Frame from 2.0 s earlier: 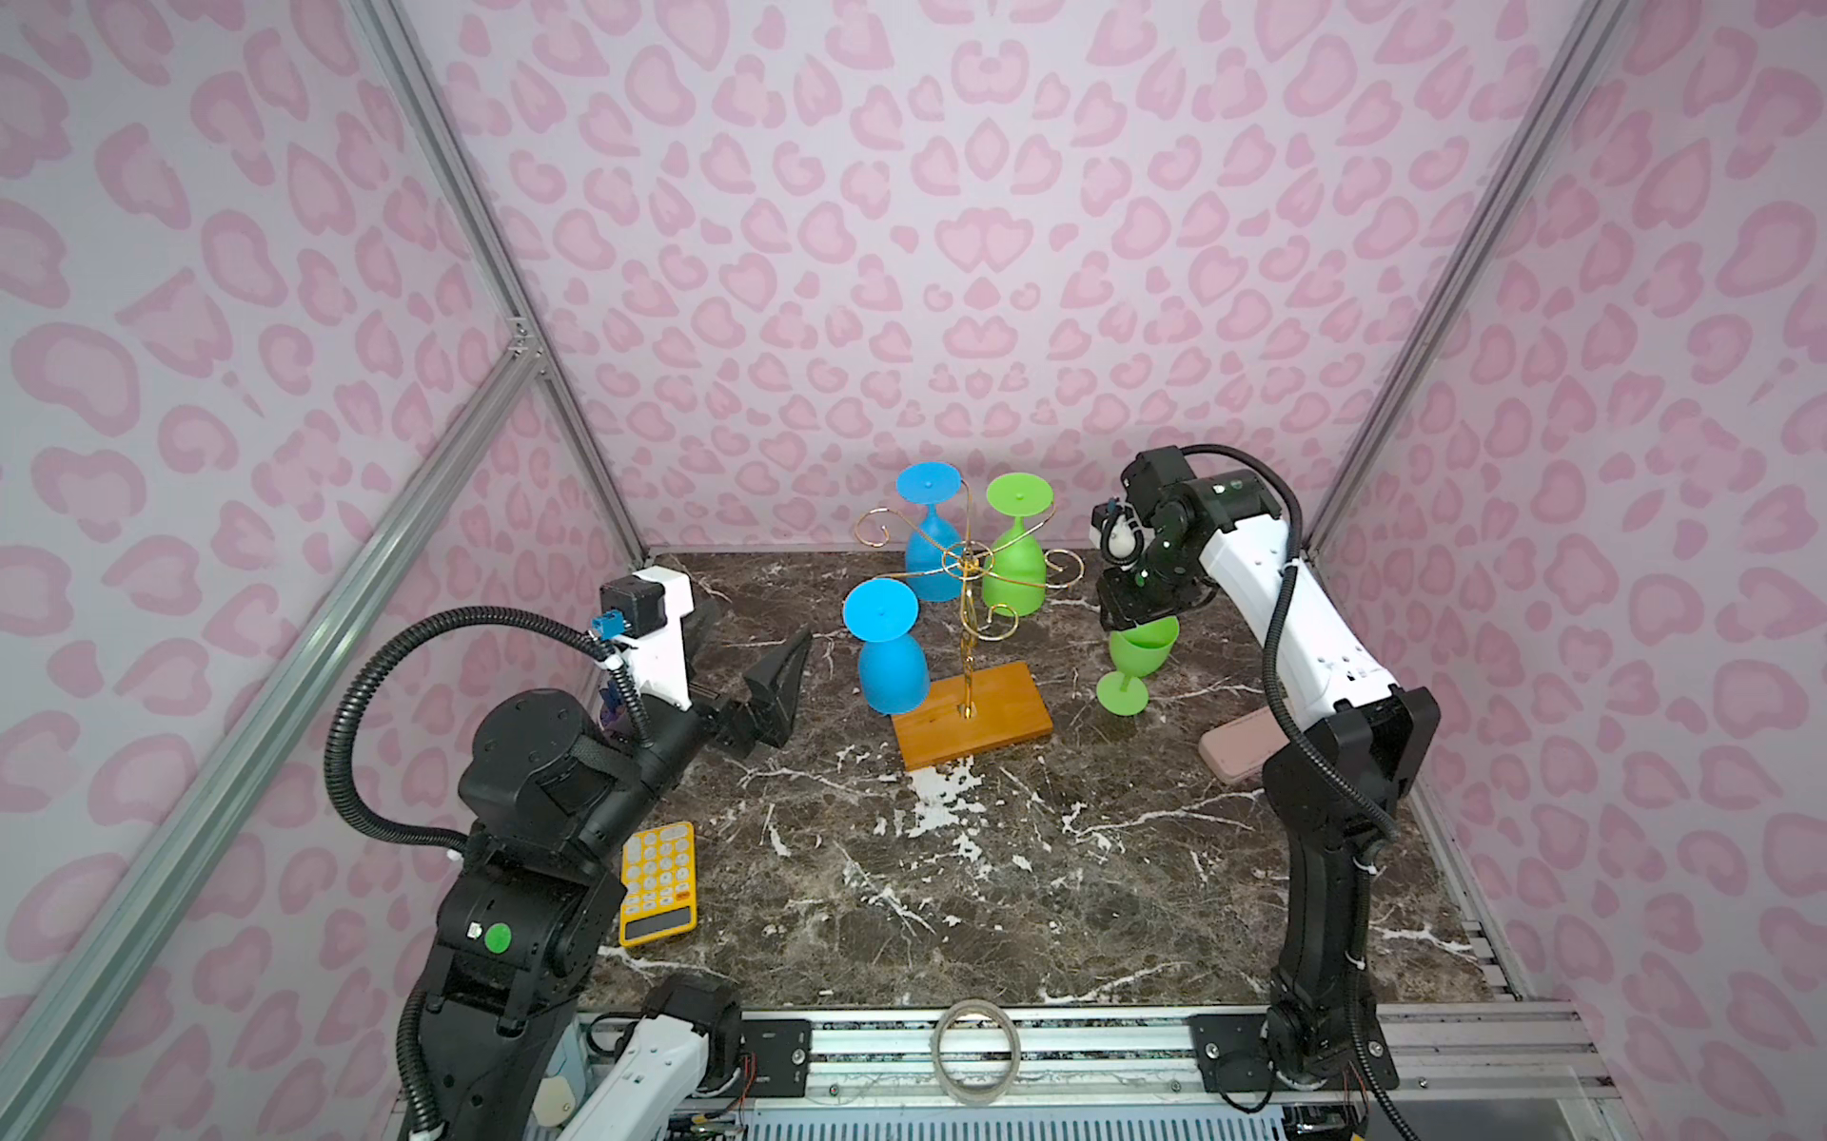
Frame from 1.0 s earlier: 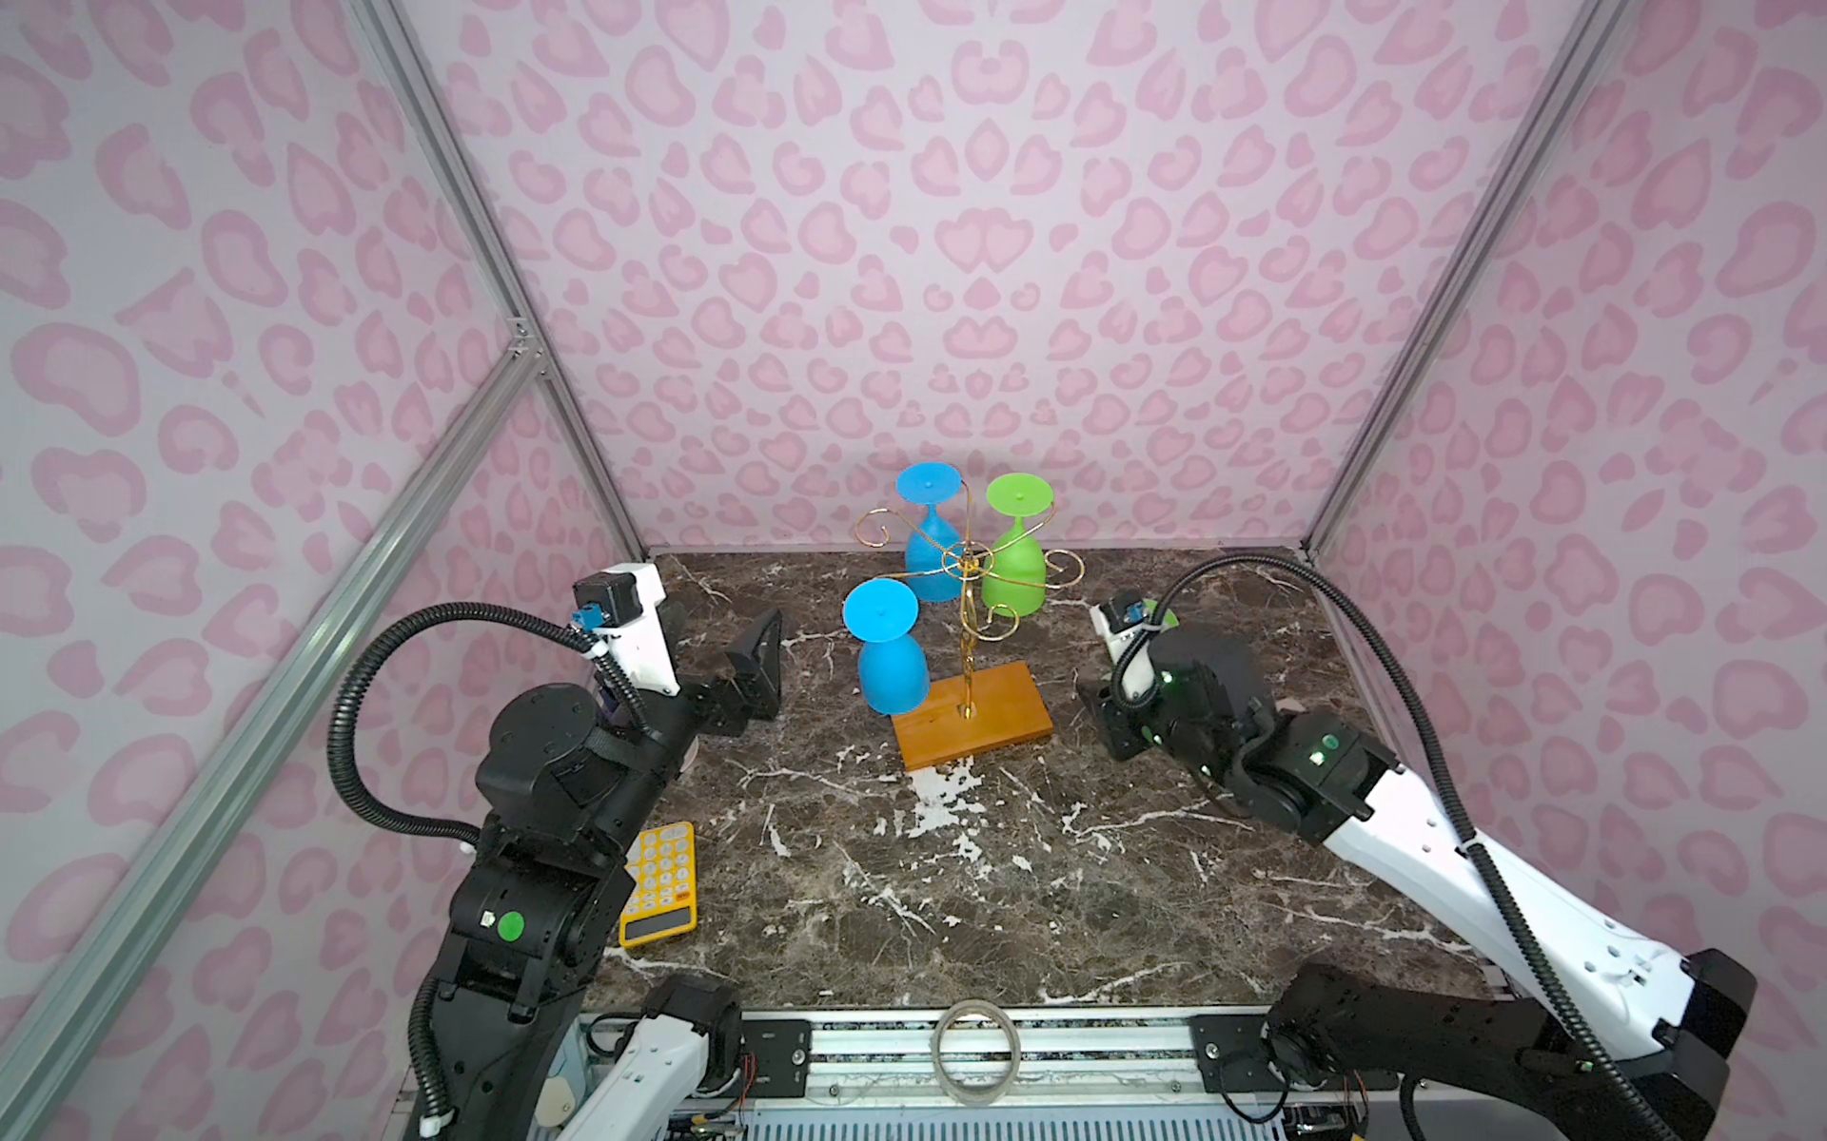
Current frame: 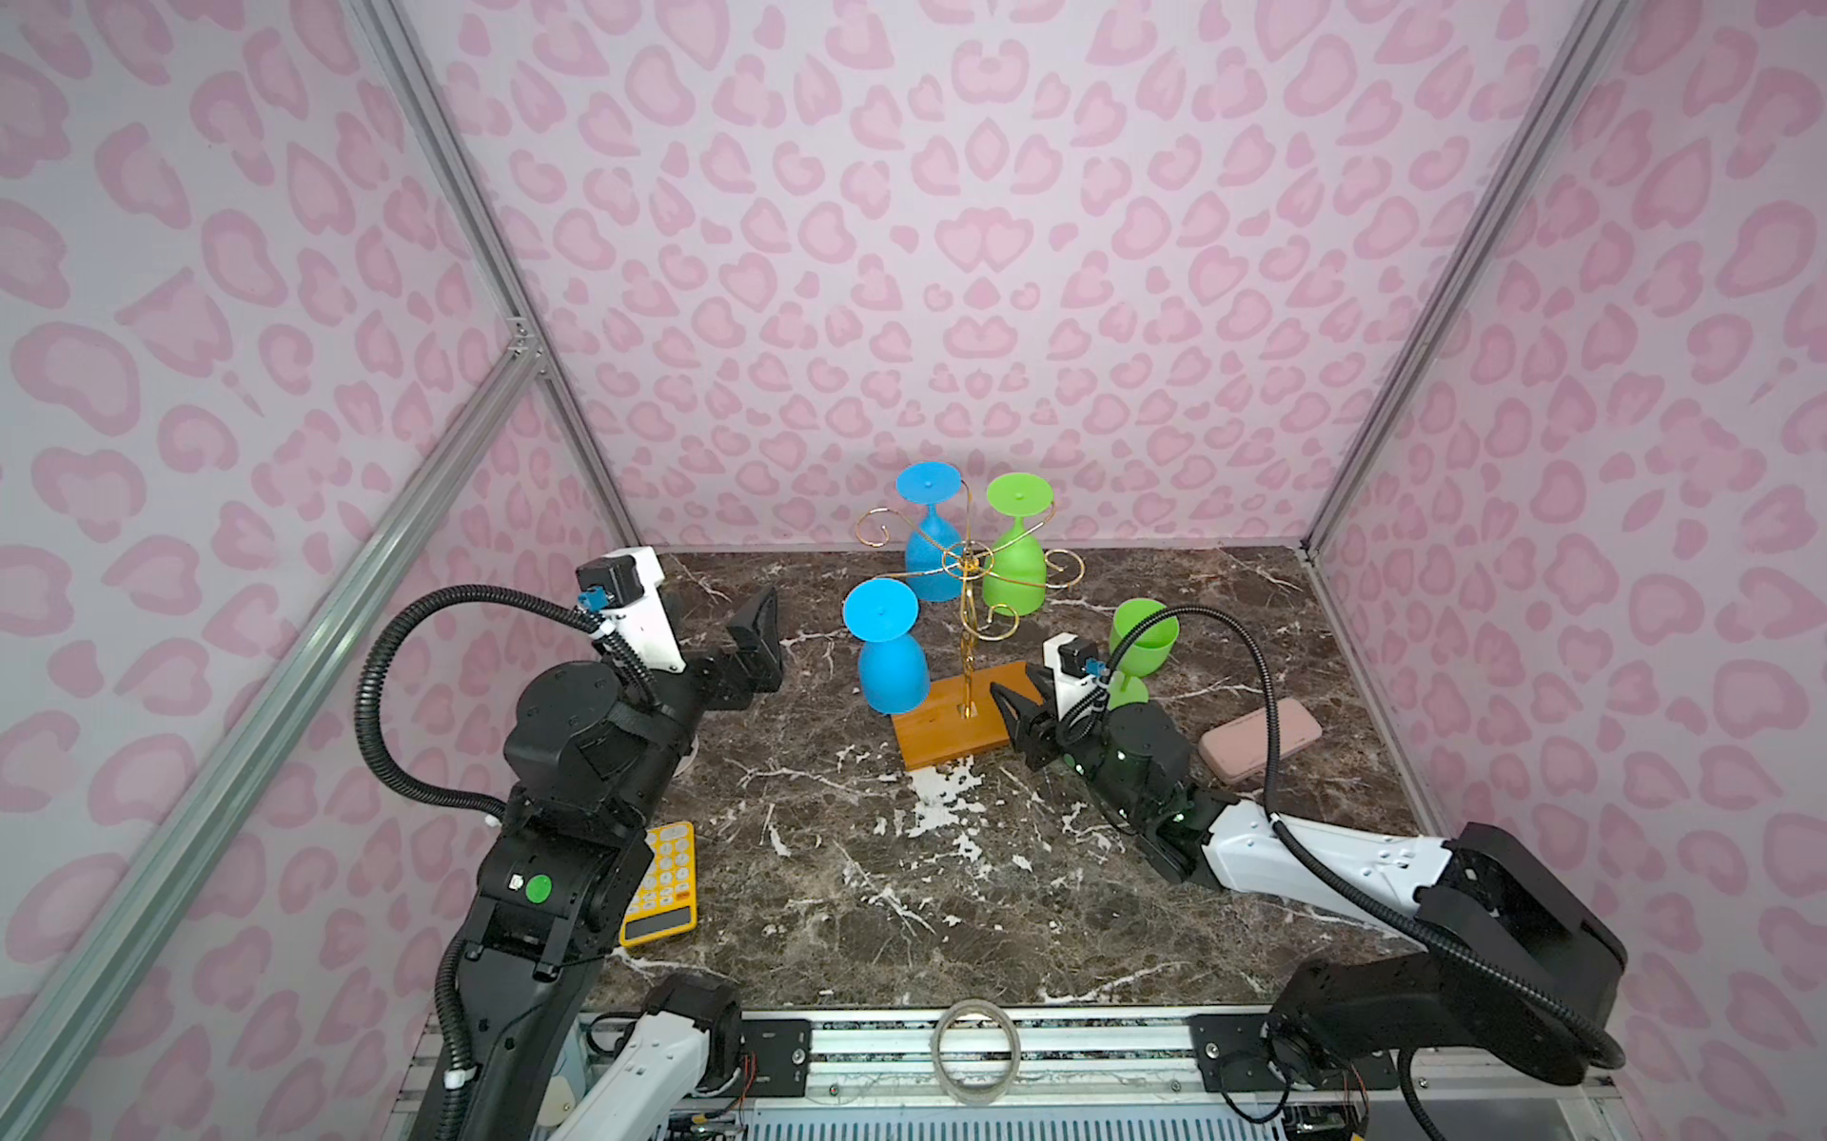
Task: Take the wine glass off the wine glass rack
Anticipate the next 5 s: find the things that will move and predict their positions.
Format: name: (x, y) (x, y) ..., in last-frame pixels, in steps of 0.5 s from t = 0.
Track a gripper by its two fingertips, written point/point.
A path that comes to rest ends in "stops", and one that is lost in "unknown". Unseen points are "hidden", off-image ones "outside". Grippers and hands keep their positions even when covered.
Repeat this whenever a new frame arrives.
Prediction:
robot's left gripper: (679, 594)/(770, 589) (676, 591)/(767, 585) (673, 591)/(765, 585) (671, 589)/(763, 583) (685, 590)/(773, 583) (759, 591)/(827, 578) (825, 630)/(866, 619) (846, 665)/(874, 650) (845, 639)/(864, 625) (859, 627)/(872, 615) (869, 629)/(877, 622)
robot's right gripper: (994, 685)/(1027, 669) (979, 662)/(1012, 647) (969, 642)/(1002, 627) (960, 625)/(993, 612) (959, 622)/(981, 612) (962, 621)/(971, 617) stops

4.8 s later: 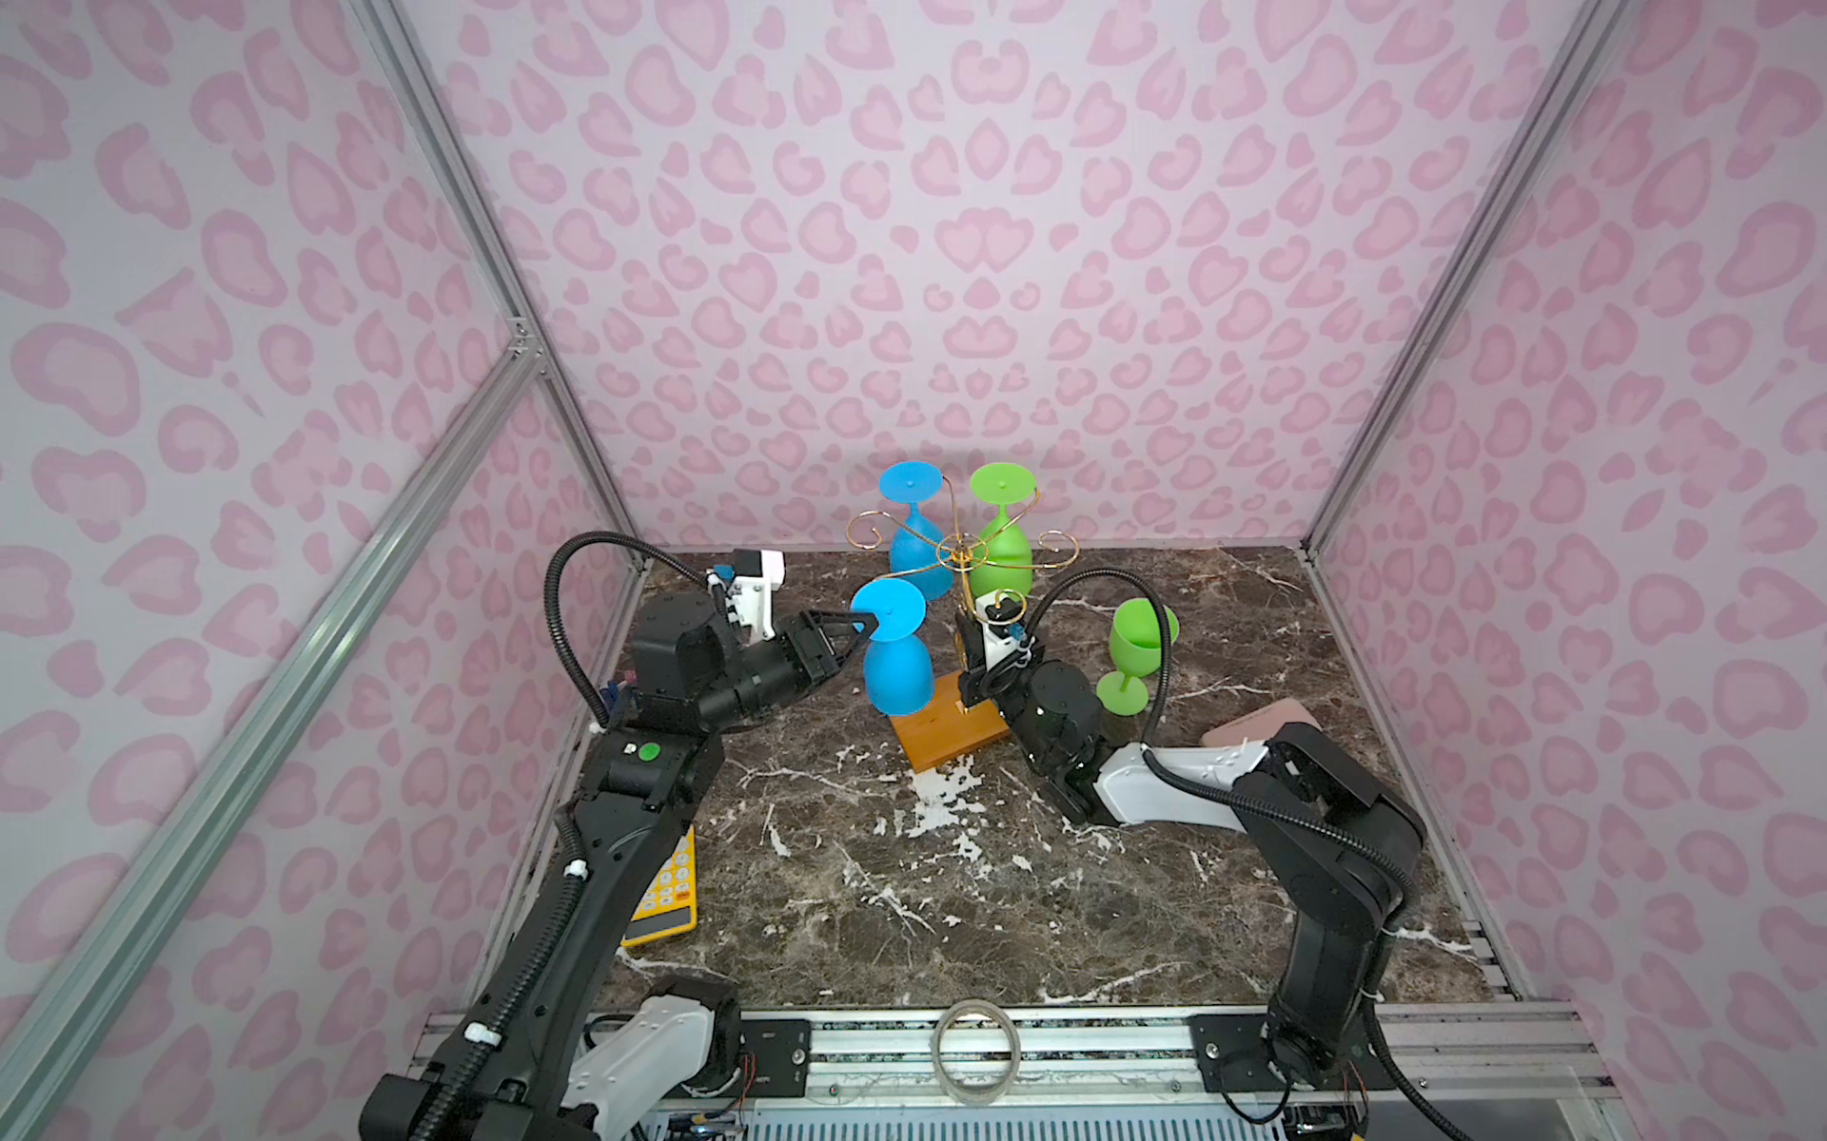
blue wine glass: (894, 648) (885, 622) (887, 614) (883, 612) (873, 615) (870, 609) (876, 599) (888, 596) (902, 599) (915, 605) (919, 621)
robot's left gripper: (863, 631)/(875, 620) (874, 623)/(876, 620) (878, 606)/(879, 604) (874, 601)/(875, 599) (861, 600)/(861, 598) (860, 596)/(861, 594) (863, 586)/(863, 584) (876, 582)/(877, 580) (894, 580)/(895, 578) (904, 591)/(905, 590) (908, 612)/(908, 610)

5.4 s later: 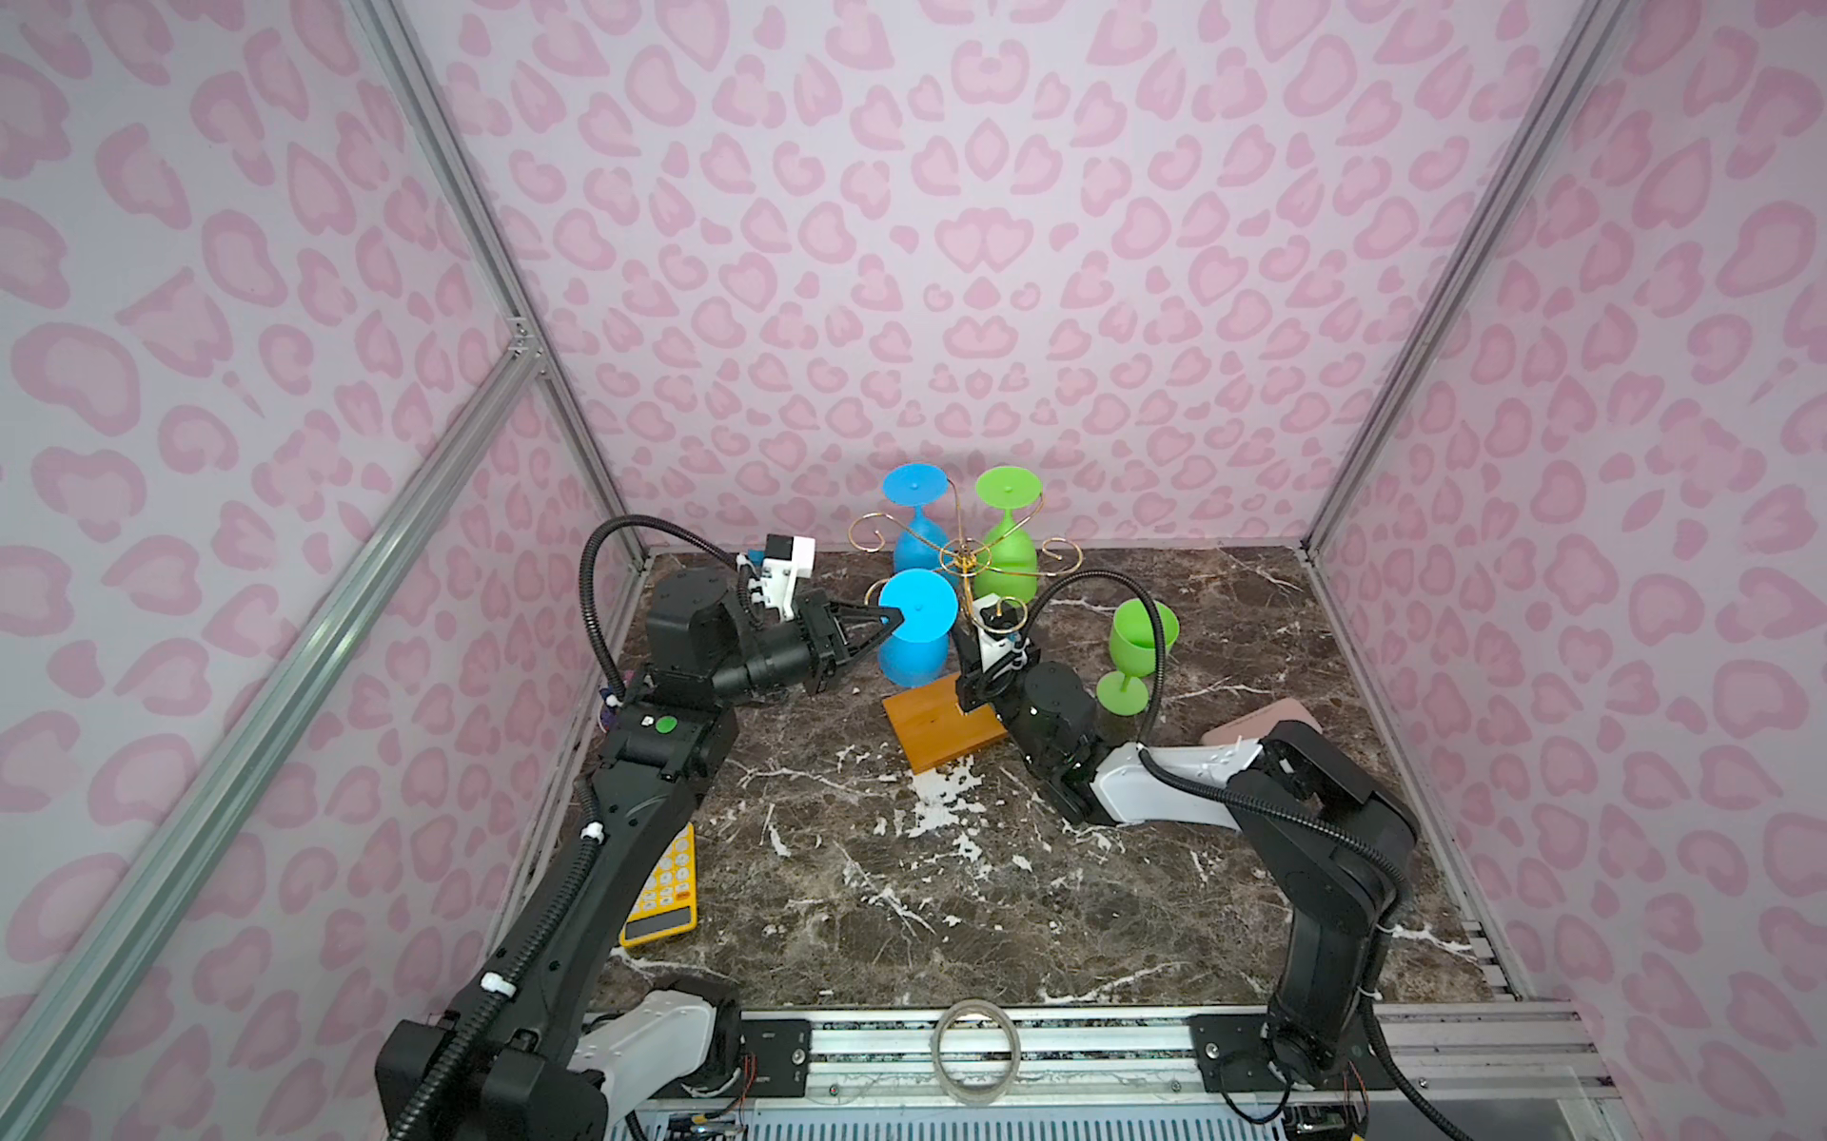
blue wine glass: (916, 628) (909, 630) (908, 632) (908, 633) (913, 635) (919, 640) (925, 648) (927, 632) (933, 613) (940, 596) (945, 596)
robot's right gripper: (952, 624)/(966, 618) (946, 627)/(973, 615) (950, 637)/(984, 621) (966, 652)/(1004, 635) (971, 655)/(1009, 638) (983, 657)/(1022, 641) (1028, 669)/(1065, 653) (1066, 680)/(1090, 662) (1062, 688)/(1069, 666) (1062, 670)/(1061, 645) (1043, 645)/(1039, 622)

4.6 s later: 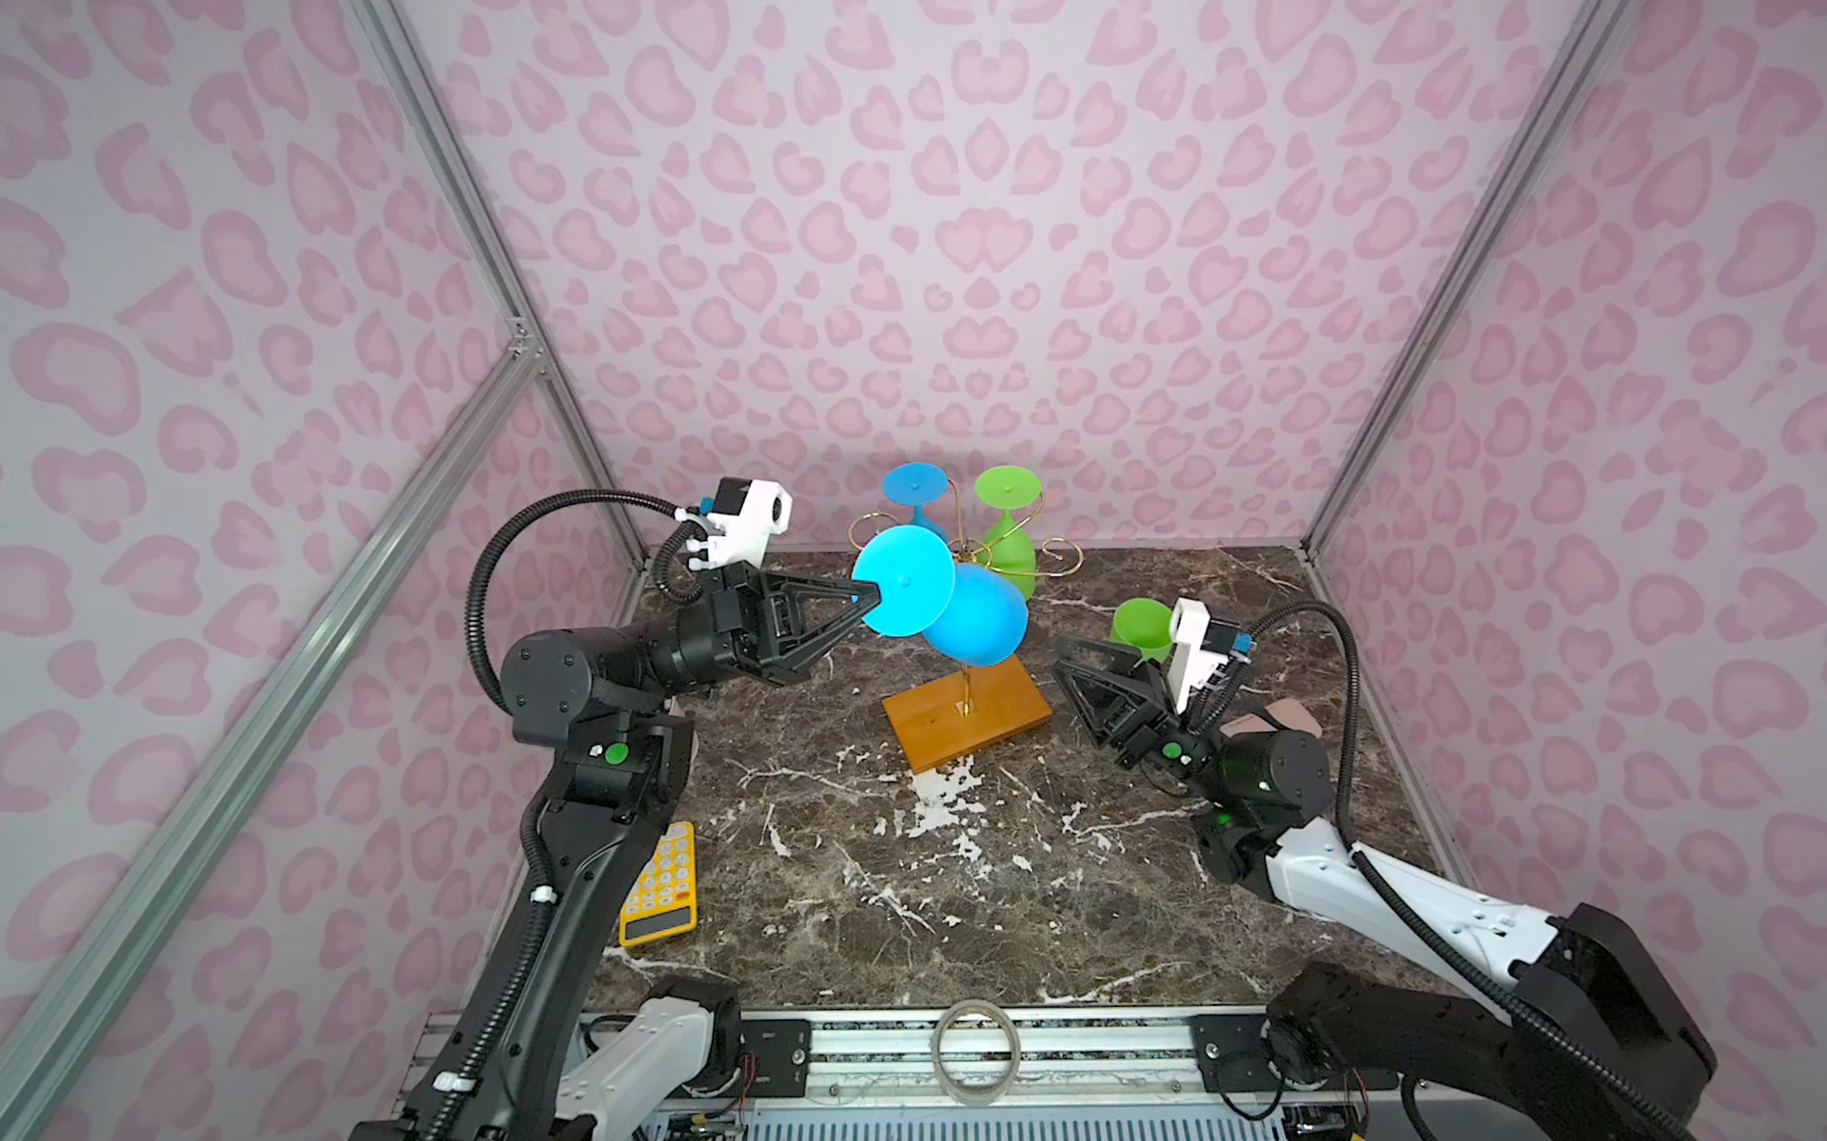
blue wine glass: (942, 596) (946, 596) (949, 595) (955, 590) (1009, 566) (1145, 495) (1259, 455) (1268, 514) (1257, 579) (1237, 625) (1228, 652)
robot's left gripper: (879, 595)/(877, 594) (877, 599)/(876, 598) (880, 597)/(878, 595) (875, 579)/(874, 577) (873, 565)/(866, 558) (885, 619)/(877, 596) (847, 582)/(867, 581) (785, 569)/(838, 591) (751, 576)/(821, 595) stops
robot's right gripper: (1058, 661)/(1057, 637) (1040, 642)/(1036, 619) (1022, 640)/(1012, 614) (1006, 638)/(1000, 627) (1022, 641)/(1021, 638) (1152, 550)/(1152, 548) (1242, 470)/(1244, 470) (1263, 517)/(1265, 517) (1236, 584)/(1237, 584) (1200, 633)/(1202, 633) (1204, 651)/(1205, 651)

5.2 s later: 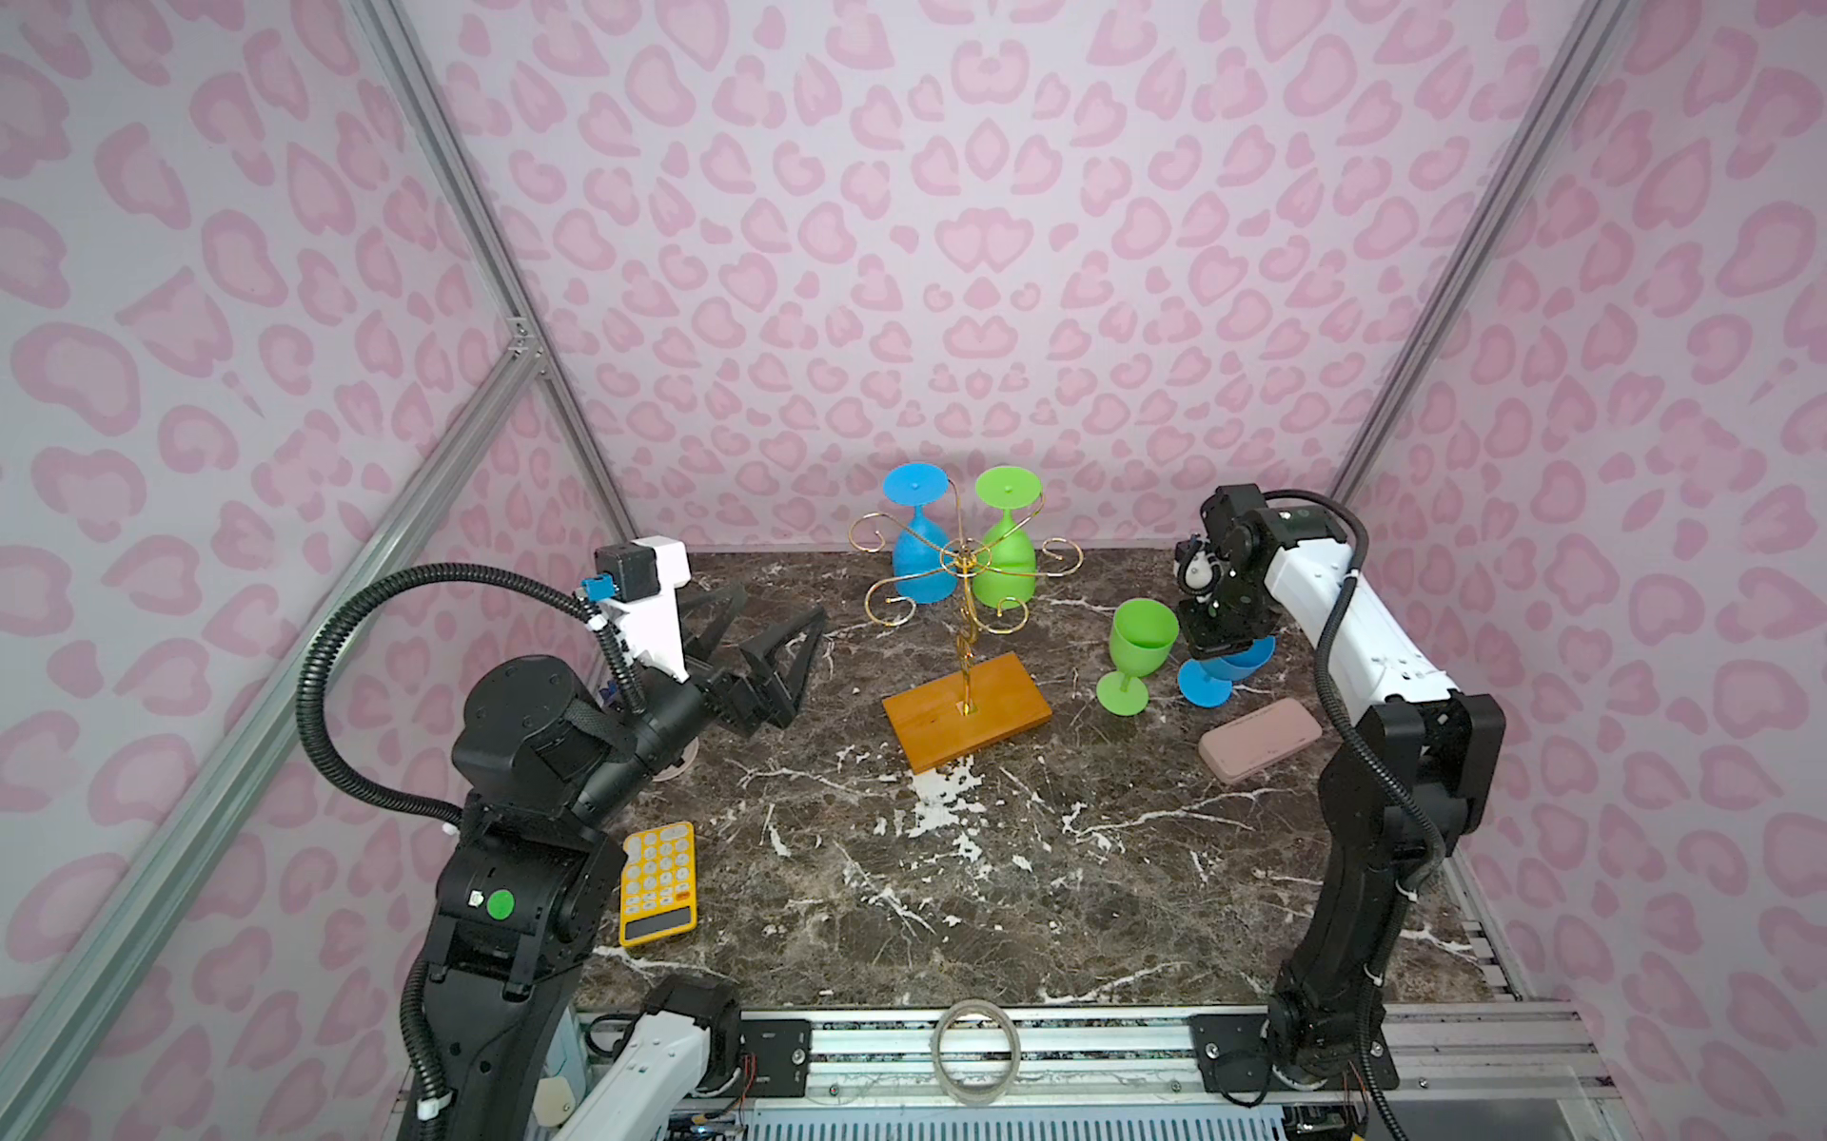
robot's left gripper: (745, 587)/(822, 611) (748, 590)/(824, 614) (752, 587)/(827, 611) (751, 585)/(826, 610) (740, 575)/(818, 594) (747, 547)/(821, 543) (803, 543)/(853, 525) (802, 612)/(852, 597) (808, 604)/(854, 596) (792, 628)/(851, 655) (814, 691)/(866, 730)
robot's right gripper: (1203, 655)/(1205, 655) (1205, 663)/(1207, 662) (1193, 660)/(1212, 657) (1200, 634)/(1226, 630) (1208, 589)/(1239, 584) (1172, 557)/(1221, 551) (1128, 522)/(1172, 521) (1095, 540)/(1127, 541) (1089, 561)/(1121, 561) (1088, 552)/(1123, 549) (1068, 540)/(1102, 535)

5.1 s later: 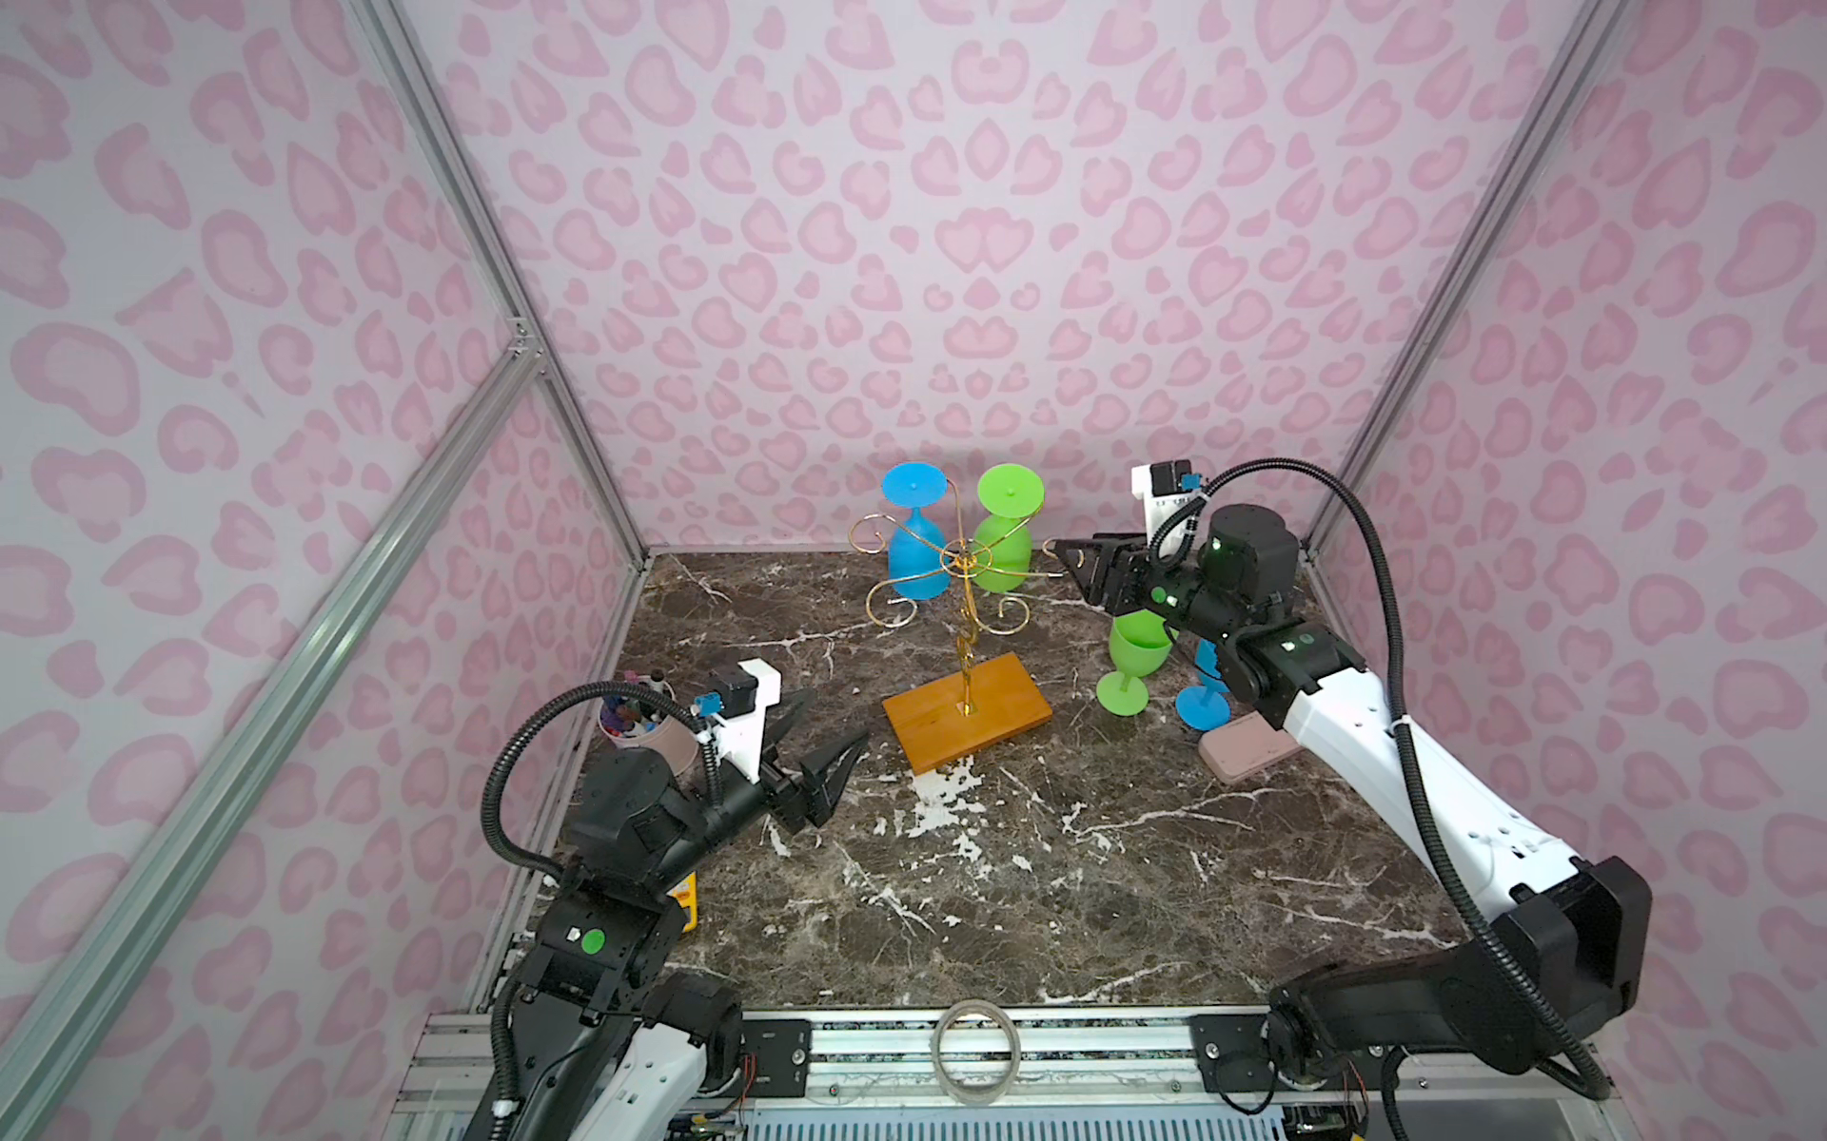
robot's left gripper: (817, 694)/(868, 732) (912, 715)/(959, 757) (945, 668)/(996, 703) (951, 637)/(1000, 662) (956, 622)/(997, 635) (958, 614)/(993, 622) (961, 611)/(983, 615) (957, 612)/(973, 616) stops
robot's right gripper: (1060, 545)/(1094, 539) (1056, 544)/(1090, 540) (1056, 545)/(1091, 539) (1054, 543)/(1088, 536) (1062, 539)/(1096, 530) (1094, 549)/(1129, 539) (1124, 600)/(1159, 595) (1111, 626)/(1146, 622) (1090, 630)/(1121, 623) (1060, 596)/(1089, 585) (1042, 563)/(1070, 552)

